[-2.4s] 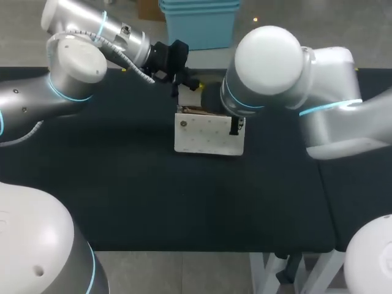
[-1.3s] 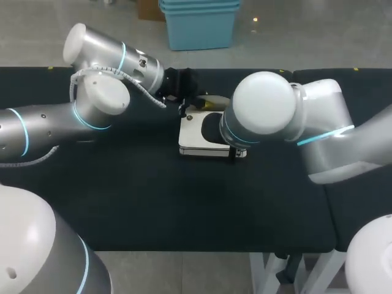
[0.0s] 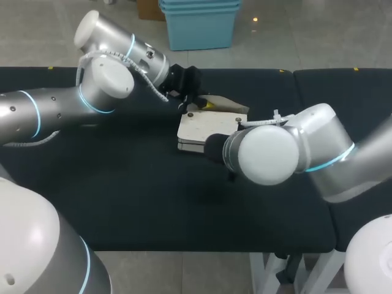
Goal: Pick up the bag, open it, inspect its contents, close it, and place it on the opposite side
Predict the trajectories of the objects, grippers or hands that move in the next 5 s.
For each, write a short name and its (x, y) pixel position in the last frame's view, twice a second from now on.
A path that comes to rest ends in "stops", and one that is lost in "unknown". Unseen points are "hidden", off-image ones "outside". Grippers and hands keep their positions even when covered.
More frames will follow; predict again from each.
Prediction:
robot's left gripper: (211, 103) (211, 103) (212, 103) (213, 103) (214, 105) (211, 110) (207, 101) (208, 102) (205, 117) (204, 121) (205, 122)
robot's right gripper: (232, 149) (228, 145) (229, 141) stops

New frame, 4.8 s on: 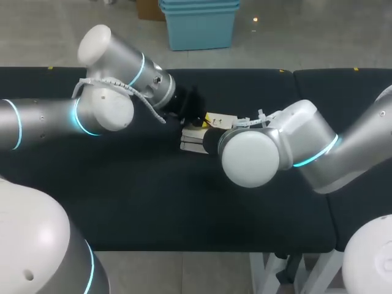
robot's left gripper: (206, 122) (204, 122) (202, 119) (203, 123) (204, 122) (200, 114) (198, 108) (184, 103) (179, 102) (180, 100) (183, 101)
robot's right gripper: (233, 140) (232, 141) (232, 141) (233, 141) (232, 141) (231, 139) (231, 137) (246, 116) (255, 106) (255, 105) (259, 105)

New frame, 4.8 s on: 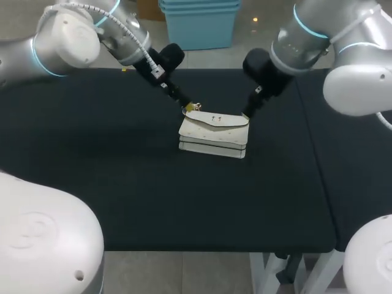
robot's left gripper: (183, 100) (179, 104) (178, 107) (179, 113) (179, 113) (181, 113) (189, 112) (190, 116) (188, 117) stops
robot's right gripper: (257, 105) (263, 109) (261, 112) (260, 115) (258, 119) (253, 123) (246, 124) (242, 129) stops

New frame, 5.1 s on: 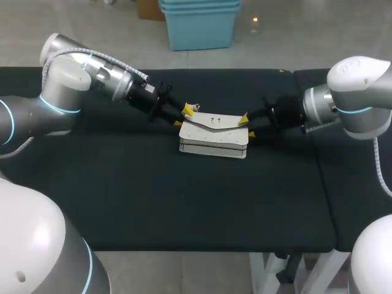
white handbag: (214, 134) (214, 134) (214, 134) (215, 131) (232, 127) (255, 117) (279, 106) (307, 94) (319, 90) stops
robot's left gripper: (186, 117) (172, 114) (161, 113) (155, 113) (146, 107) (144, 105) (121, 92) (112, 86) (108, 83) (106, 82) (107, 80)
robot's right gripper: (246, 128) (250, 131) (247, 137) (248, 132) (264, 124) (267, 123) (307, 101) (340, 90) (354, 85) stops

